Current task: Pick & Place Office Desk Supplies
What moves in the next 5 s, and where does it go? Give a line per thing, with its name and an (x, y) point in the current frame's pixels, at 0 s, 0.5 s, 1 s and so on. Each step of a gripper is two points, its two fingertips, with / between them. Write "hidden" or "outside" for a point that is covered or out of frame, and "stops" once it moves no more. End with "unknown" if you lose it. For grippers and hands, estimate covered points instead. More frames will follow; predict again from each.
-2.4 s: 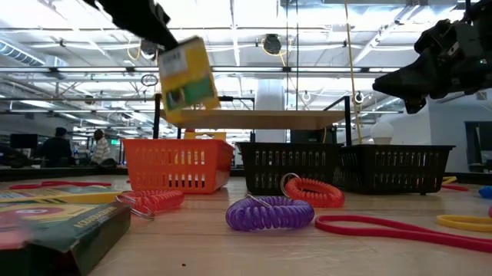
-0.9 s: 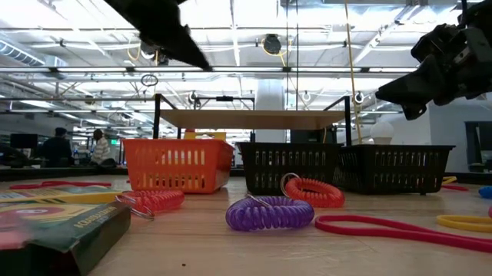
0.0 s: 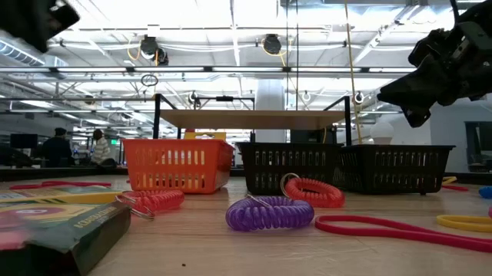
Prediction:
robot's left gripper: (41, 52)/(14, 37) outside outside (61, 85)/(18, 63) (48, 99)/(6, 81) outside outside outside outside outside (101, 86)/(49, 80)
robot's right gripper: (387, 99)/(385, 102) (385, 91)/(383, 95) (390, 95)/(388, 100) (397, 85)/(393, 89) (397, 83)/(393, 88) (397, 87)/(393, 91) (396, 89)/(393, 94) stops

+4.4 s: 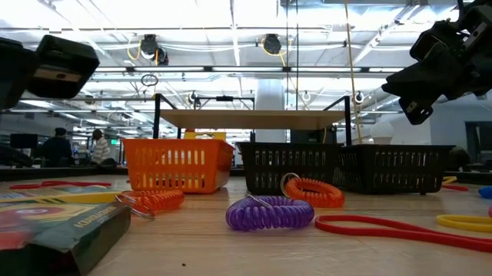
robot's left gripper: outside (83, 80)/(23, 76) (119, 98)/(72, 88) (114, 146)/(56, 134) (131, 156)/(78, 148) (148, 107)/(111, 95) (135, 69)/(115, 62) (79, 154)/(58, 153) (106, 180)/(88, 181) (114, 179)/(98, 177) (116, 188)/(99, 187)
robot's right gripper: (392, 90)/(389, 94) (392, 90)/(389, 94) (393, 90)/(390, 94) (393, 93)/(390, 98) (393, 97)/(390, 101) (405, 88)/(401, 93) (412, 88)/(407, 93) (407, 71)/(401, 76) stops

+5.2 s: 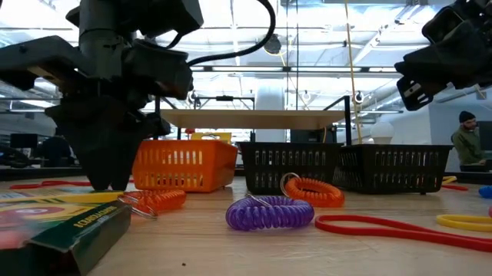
yellow crayon box: (185, 169) (187, 174) (188, 179) stops
yellow crayon box: (53, 199) (45, 200) (39, 201) (39, 201) (39, 201) (39, 201) (39, 201) (39, 201) (39, 201) (43, 199) (70, 119)
yellow crayon box: (208, 158) (201, 167) (195, 174) stops
robot's left gripper: (116, 192)/(100, 191) (85, 192)/(63, 185) (102, 175)/(84, 169) (88, 121)/(76, 109) (37, 177)/(23, 166) (53, 183)/(39, 168) (55, 202)/(39, 190) (76, 202)/(61, 190) (63, 206)/(50, 197) (65, 190)/(64, 190) (102, 112)/(102, 112)

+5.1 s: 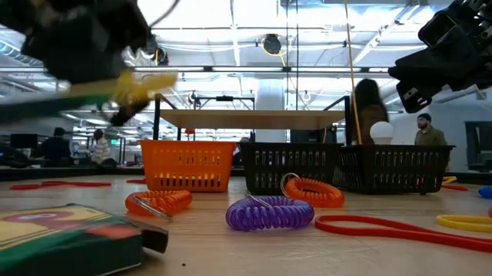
yellow crayon box: (77, 100) (179, 75) (197, 96) (191, 146) (188, 169) stops
robot's left gripper: (115, 79)/(115, 79) (177, 37)/(177, 37) (184, 78)/(184, 78) (182, 84)/(181, 81) (178, 41)/(170, 28) (99, 22)/(88, 10) (10, 54)/outside outside (48, 104)/outside (74, 125)/outside (78, 122)/outside
robot's right gripper: (400, 78)/(396, 82) (399, 78)/(394, 82) (399, 80)/(394, 84) (399, 80)/(394, 84) (399, 79)/(395, 84) (404, 75)/(399, 80) (394, 78)/(390, 83) (389, 75)/(384, 81) stops

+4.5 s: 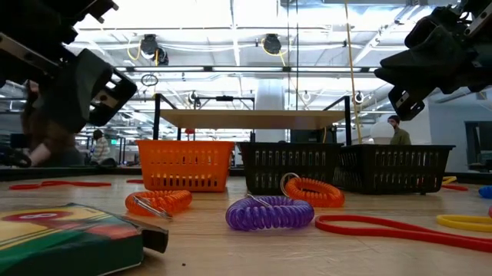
green and yellow Crayola box: (58, 240) (58, 240) (58, 240) (58, 240) (59, 240) (57, 240) (55, 241) (57, 245) (62, 198) (121, 111) (166, 47)
robot's left gripper: (74, 125)/outside (78, 122)/outside (100, 129)/(25, 94) (102, 189)/outside (99, 201)/outside (85, 202)/outside (98, 226)/(1, 209) (71, 252)/(1, 241) (37, 238)/(35, 238) (129, 17)/(128, 16) outside

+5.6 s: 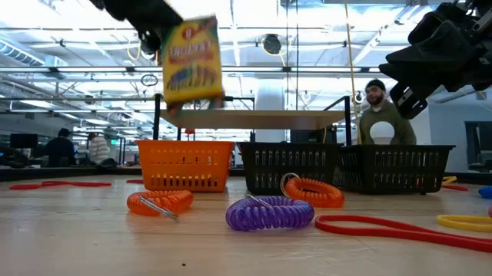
green and yellow Crayola box: (192, 67) (185, 98) (187, 123) (185, 146) (184, 160) stops
robot's left gripper: (183, 24)/(183, 24) (182, 58)/(182, 58) (183, 89)/(183, 88) (189, 93)/(185, 88) (196, 90)/(186, 79) (210, 30)/(199, 16) (229, 2)/outside outside (146, 9)/outside (86, 78)/(67, 61) (93, 68)/(72, 53)
robot's right gripper: (393, 75)/(389, 80) (393, 75)/(389, 80) (393, 76)/(389, 81) (393, 76)/(389, 81) (393, 75)/(389, 80) (389, 77)/(384, 81) (376, 56)/(373, 60) outside (449, 28)/(438, 36) (446, 45)/(436, 52) (438, 75)/(430, 82)

